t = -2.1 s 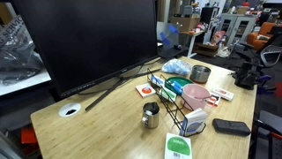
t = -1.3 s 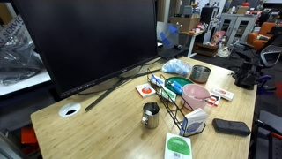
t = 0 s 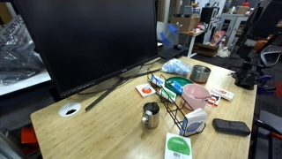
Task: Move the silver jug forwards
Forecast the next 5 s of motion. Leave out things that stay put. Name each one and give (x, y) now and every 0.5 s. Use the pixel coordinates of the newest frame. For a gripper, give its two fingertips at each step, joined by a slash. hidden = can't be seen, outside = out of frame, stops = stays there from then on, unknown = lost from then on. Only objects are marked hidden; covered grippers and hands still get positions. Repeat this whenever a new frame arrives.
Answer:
black robot gripper: (241, 56)/(241, 47) (218, 68)/(222, 59) (175, 78)/(192, 69) (163, 83)/(186, 75) (161, 82)/(186, 75) (149, 90)/(176, 89) (138, 100)/(163, 104) (132, 103)/(155, 109) (130, 101)/(152, 108) (131, 105)/(153, 111) (135, 109)/(149, 113)

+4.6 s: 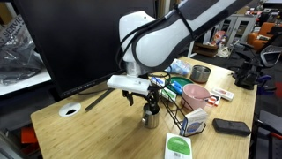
silver jug: (151, 115) (149, 115) (147, 115) (156, 118) (167, 121) (179, 123) (181, 125) (191, 135) (209, 140) (219, 145) (212, 146)
black robot gripper: (131, 106)/(153, 112) (135, 109)/(148, 113) (140, 113)/(143, 114) (149, 116)/(152, 115) (159, 118)/(162, 117) (169, 121)/(172, 119) (171, 123)/(174, 121) (182, 135)/(184, 132) (202, 143)/(203, 138) (213, 150)/(215, 146) (206, 149)/(207, 145)

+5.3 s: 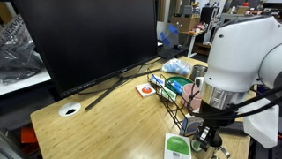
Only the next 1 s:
black robot gripper: (203, 150)/(205, 146) (200, 153)/(211, 138) (200, 150)/(210, 135)

